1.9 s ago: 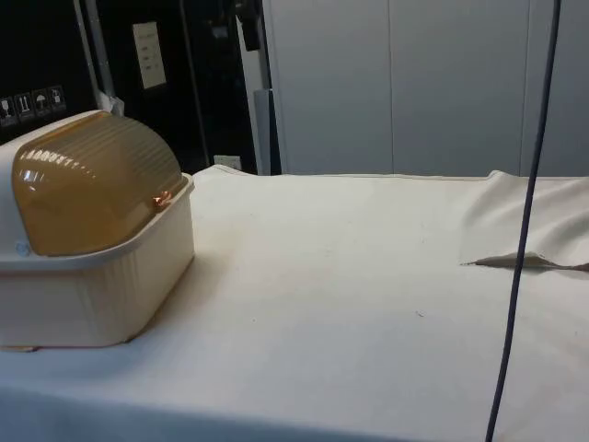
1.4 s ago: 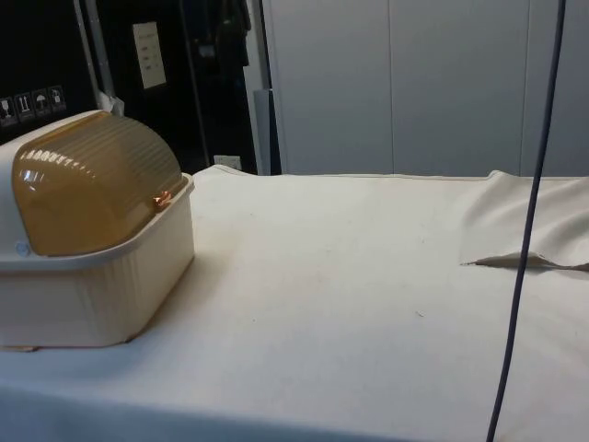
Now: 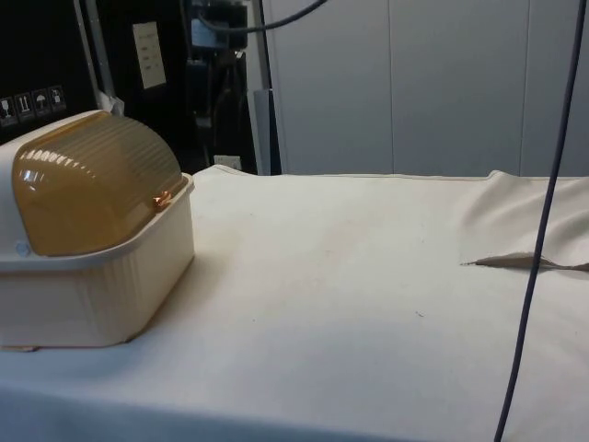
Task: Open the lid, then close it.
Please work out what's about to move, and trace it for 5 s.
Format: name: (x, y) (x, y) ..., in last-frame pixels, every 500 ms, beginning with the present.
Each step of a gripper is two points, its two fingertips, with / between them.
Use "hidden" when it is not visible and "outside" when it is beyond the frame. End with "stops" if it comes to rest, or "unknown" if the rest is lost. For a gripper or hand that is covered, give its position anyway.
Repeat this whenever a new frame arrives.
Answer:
translucent amber lid: (94, 183) (94, 183) (94, 183) (94, 183) (94, 183) (94, 183) (94, 183) (91, 181) (84, 176) (77, 170) (75, 167)
black robot gripper: (205, 143)/(231, 127) (201, 170)/(225, 153) (197, 182)/(216, 169) (193, 194)/(207, 184) (190, 205)/(198, 200) (182, 208)/(188, 203) (175, 209)/(179, 206) (166, 204)/(171, 201) (157, 191)/(162, 188) (147, 176)/(153, 173) (135, 161)/(141, 158)

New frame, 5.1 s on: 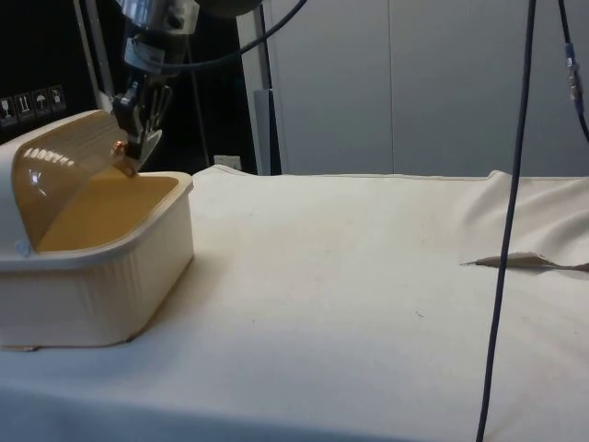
translucent amber lid: (75, 167) (70, 165) (64, 165) (61, 166) stops
black robot gripper: (133, 157)/(138, 155) (118, 141)/(123, 139) (105, 126)/(111, 124) (92, 111)/(98, 109) (79, 96)/(85, 94) (70, 65)/(76, 63) (64, 48)/(69, 46) (55, 46)/(61, 44) (45, 46)/(51, 45) (32, 43)/(38, 42) (25, 41)/(31, 41)

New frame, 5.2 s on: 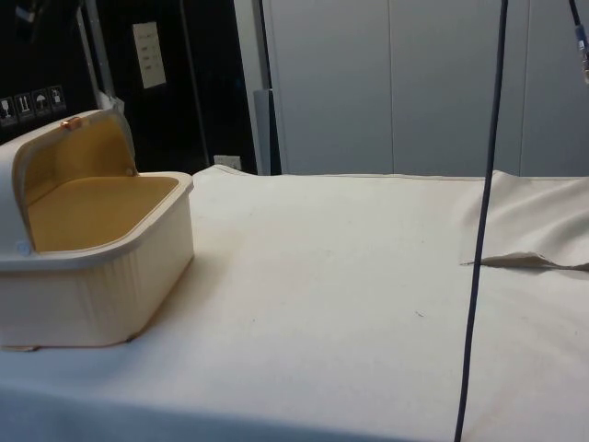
translucent amber lid: (57, 167) (57, 167) (57, 167) (57, 167) (57, 167) (57, 167) (58, 167) (63, 165) (67, 164) (73, 165) (76, 167)
black robot gripper: (24, 41)/(30, 41) (22, 49)/(29, 48) (12, 66)/(18, 64) (26, 71)/(32, 70) (32, 96)/(39, 95) (43, 116)/(50, 114) (56, 124)/(63, 122) (67, 128)/(74, 126) (81, 134)/(87, 132) (98, 137)/(104, 135) (113, 144)/(120, 141)

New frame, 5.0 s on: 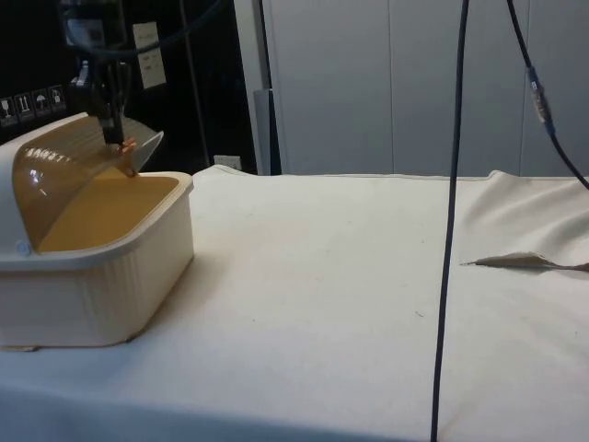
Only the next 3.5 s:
translucent amber lid: (76, 167) (87, 175) (95, 183) stops
black robot gripper: (113, 144)/(120, 141) (130, 152)/(136, 149) (134, 163)/(141, 160) (156, 195)/(162, 192) (176, 200)/(182, 197) (190, 202)/(196, 199) (213, 196)/(218, 193) (206, 201)/(217, 182)

